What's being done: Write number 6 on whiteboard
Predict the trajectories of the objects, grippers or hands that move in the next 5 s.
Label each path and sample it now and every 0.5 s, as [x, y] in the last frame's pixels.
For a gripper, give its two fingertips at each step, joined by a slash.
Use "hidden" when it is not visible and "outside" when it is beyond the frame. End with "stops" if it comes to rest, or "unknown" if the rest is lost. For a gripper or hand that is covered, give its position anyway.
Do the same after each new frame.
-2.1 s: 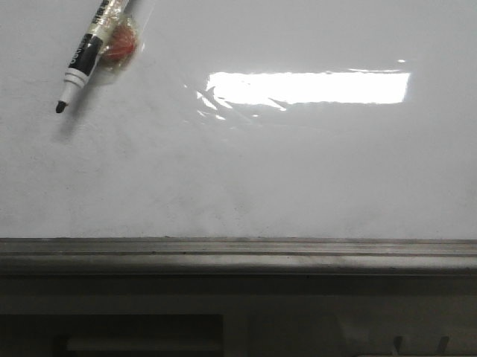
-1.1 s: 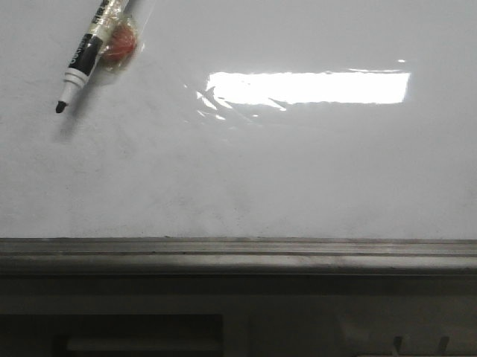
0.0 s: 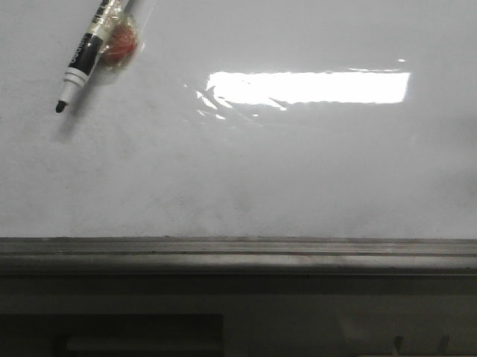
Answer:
whiteboard marker with taped red magnet: [98, 39] [98, 39] [98, 39] [98, 39] [74, 34] [125, 64] [124, 68] [124, 69] [161, 51] [297, 0] [316, 37]
left gripper: outside outside [98, 36]/[54, 54] [119, 46]/[83, 56] [85, 54]/[69, 51] [118, 113]/[97, 100] [116, 116]/[95, 102] [118, 118]/[97, 98] [130, 120]/[108, 74] outside outside
right gripper: outside outside outside outside outside [358, 31]/[368, 51] [245, 24]/[264, 48] [156, 17]/[182, 44] [162, 15]/[188, 37] outside outside

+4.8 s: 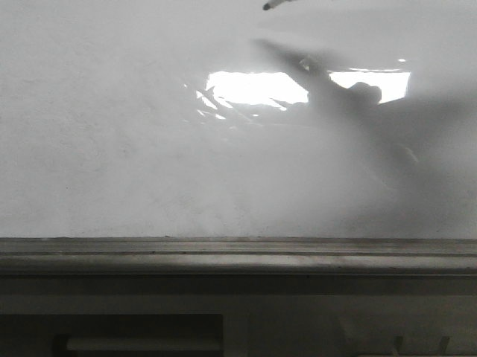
whiteboard marker with taped red magnet: [328, 0] [298, 92] [328, 55] [294, 62] [294, 54] [275, 30] [268, 26] [269, 21] [244, 20] [168, 39] [108, 53]
left gripper: outside outside outside outside [77, 31]/[52, 15] [237, 47]/[202, 43] [268, 62]/[239, 53] [261, 74]/[235, 56] [242, 73]/[219, 50] [175, 87]/[154, 38] [122, 91]/[97, 27]
right gripper: outside [319, 86]/[340, 94] [364, 28]/[382, 38] [327, 28]/[347, 39] [338, 15]/[357, 28] outside outside outside outside outside outside

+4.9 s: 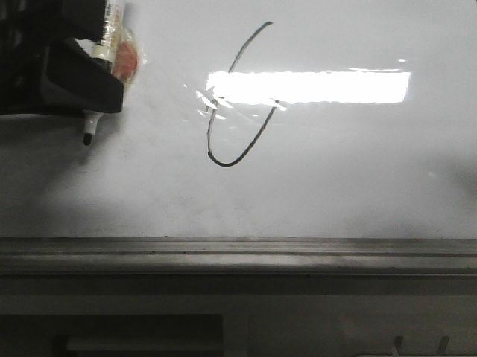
left gripper: [121, 98]/[101, 28] [122, 63]/[80, 21] [123, 28]/[59, 13] [123, 0]/[43, 7] outside outside outside outside outside outside outside

